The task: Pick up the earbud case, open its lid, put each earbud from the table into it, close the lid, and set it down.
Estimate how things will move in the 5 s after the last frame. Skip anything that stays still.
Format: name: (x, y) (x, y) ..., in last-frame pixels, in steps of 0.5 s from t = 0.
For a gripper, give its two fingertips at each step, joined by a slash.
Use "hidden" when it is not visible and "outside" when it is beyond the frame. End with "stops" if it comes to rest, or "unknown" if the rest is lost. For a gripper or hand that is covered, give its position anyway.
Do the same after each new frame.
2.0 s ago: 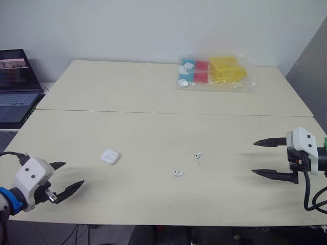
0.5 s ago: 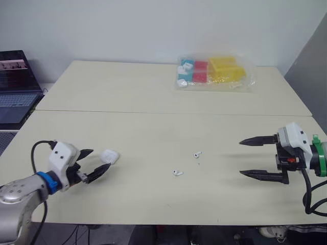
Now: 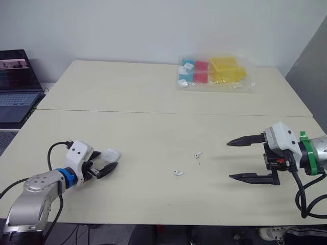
white earbud case: (110, 157) (111, 155) (119, 160) (174, 150) (185, 152) (182, 151) (181, 150) (191, 148) (202, 147) (202, 151) (199, 150)
left gripper: (101, 153)/(118, 162) (107, 149)/(121, 158) (116, 154)/(127, 164) (176, 139)/(181, 160) (190, 142)/(187, 162) (187, 141)/(186, 161) (186, 139)/(186, 161) (186, 139)/(187, 162) (185, 139)/(189, 163) (192, 138)/(195, 163) (195, 138)/(198, 160)
right gripper: (227, 144)/(229, 176) (217, 142)/(221, 174) (217, 139)/(218, 168) (196, 155)/(188, 171) (180, 153)/(172, 163) (181, 152)/(174, 161) (182, 151)/(177, 157) (192, 148)/(189, 154) (204, 143)/(202, 153) (204, 145)/(203, 156) (202, 145)/(201, 156)

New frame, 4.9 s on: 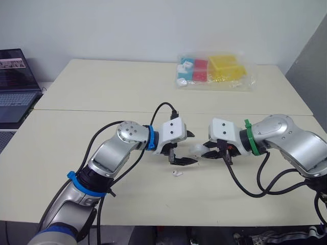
white earbud case: (199, 150) (198, 151) (197, 153) (183, 138) (184, 134) (186, 136) (186, 140) (179, 138) (166, 131) (164, 132) (163, 133)
left gripper: (195, 136)/(198, 161) (195, 145)/(199, 155) (194, 148)/(197, 158) (180, 135)/(184, 142) (181, 131)/(186, 138) (183, 133)/(187, 141) (182, 139)/(187, 147) (175, 138)/(180, 145) (163, 131)/(169, 138) (161, 133)/(166, 139) (160, 134)/(166, 140)
right gripper: (202, 145)/(201, 156) (201, 145)/(200, 156) (202, 143)/(203, 162) (207, 122)/(205, 150) (194, 119)/(192, 148) (190, 114)/(187, 142) (191, 110)/(187, 138) (197, 113)/(195, 141) (202, 126)/(203, 152) (191, 141)/(196, 163) (193, 152)/(194, 158)

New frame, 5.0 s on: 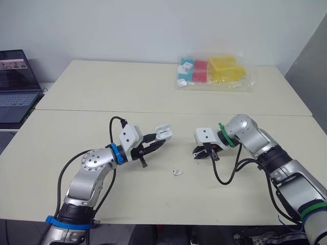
white earbud case: (163, 133) (167, 132) (169, 132) (166, 137) (164, 140) (165, 140) (164, 140) (173, 130) (177, 124) (178, 121) (179, 120)
white earbud: (197, 154) (244, 172) (249, 173) (251, 174) (251, 175) (251, 175) (250, 175) (202, 136) (183, 110) (184, 115) (184, 119)
left gripper: (160, 134)/(166, 140) (164, 133)/(170, 139) (165, 133)/(171, 139) (162, 138)/(168, 144) (160, 141)/(167, 147) (161, 142)/(167, 148) (161, 142)/(167, 148) (170, 131)/(176, 137) (174, 125)/(181, 131) (176, 123)/(182, 129) (176, 122)/(183, 128)
right gripper: (193, 152)/(194, 158) (238, 169)/(240, 176) (244, 170)/(246, 177) (248, 163)/(251, 179) (250, 166)/(252, 181) (247, 167)/(249, 181) (247, 172)/(248, 177) (200, 132)/(198, 140) (182, 105)/(178, 112) (183, 110)/(180, 116) (185, 114)/(179, 123)

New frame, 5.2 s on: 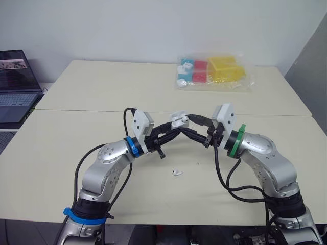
white earbud case: (179, 120) (176, 119) (166, 119) (165, 122) (165, 123) (164, 125) (163, 127) (163, 129) (165, 130) stops
white earbud: (184, 120) (180, 118) (170, 119) (169, 121) (169, 122) (168, 124) (168, 126) (168, 129) (169, 130) stops
white earbud: (177, 173) (177, 173) (177, 173) (177, 173) (183, 174) (223, 180) (242, 183) (243, 183) (243, 183) (242, 182) (240, 178)
left gripper: (176, 122)/(182, 128) (173, 120)/(179, 126) (162, 121)/(169, 127) (162, 123)/(168, 129) (161, 124)/(168, 130) (161, 126)/(167, 132) (160, 128)/(167, 134) (160, 130)/(167, 136) (161, 132)/(168, 137) stops
right gripper: (185, 116)/(178, 128) (201, 125)/(196, 140) (182, 154)/(182, 169) (174, 163)/(175, 178) (178, 170)/(179, 178) (217, 177)/(219, 184) (241, 176)/(243, 187) (250, 170)/(251, 186) (244, 173)/(246, 188) (237, 176)/(239, 187) (235, 175)/(237, 182)

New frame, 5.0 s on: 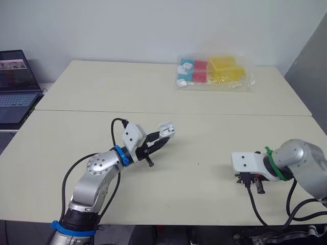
white earbud case: (167, 130) (172, 118) (175, 113) (175, 114) (174, 115) (174, 115) (174, 114) (177, 119) (186, 131) (189, 139) (187, 143)
white earbud: (171, 130) hidden hidden hidden hidden hidden hidden (182, 119) (190, 129) hidden hidden
white earbud: (240, 178) (201, 129) (174, 106) (170, 109) (172, 111) (171, 113) (171, 114) (175, 121) (182, 131) hidden hidden
left gripper: (163, 131)/(170, 137) (169, 120)/(176, 126) (172, 115)/(180, 121) (172, 116)/(179, 122) (171, 117)/(178, 122) (171, 117)/(178, 122) (171, 117)/(177, 123) (174, 121)/(180, 128) (182, 130)/(188, 138) (185, 135)/(191, 144) (183, 139)/(188, 147)
right gripper: (235, 175)/(237, 182) (199, 126)/(197, 131) (174, 103)/(169, 107) (170, 104)/(166, 109) (172, 107)/(168, 112) (171, 108)/(167, 114) (174, 109)/(167, 117) (184, 105)/(177, 115) (194, 105)/(192, 108) (187, 128)/(185, 130) (192, 136)/(191, 138)

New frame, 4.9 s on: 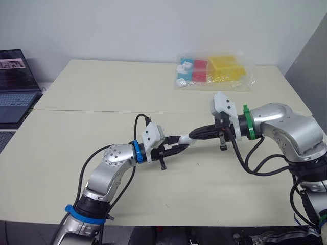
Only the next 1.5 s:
white earbud case: (188, 140) (183, 154) (180, 153) (177, 152)
left gripper: (184, 136)/(189, 145) (180, 152)/(185, 156) (154, 148)/(161, 159) (127, 144)/(138, 163)
right gripper: (190, 133)/(189, 136) (200, 145)/(199, 147) (208, 140)/(207, 154) (215, 136)/(216, 162)

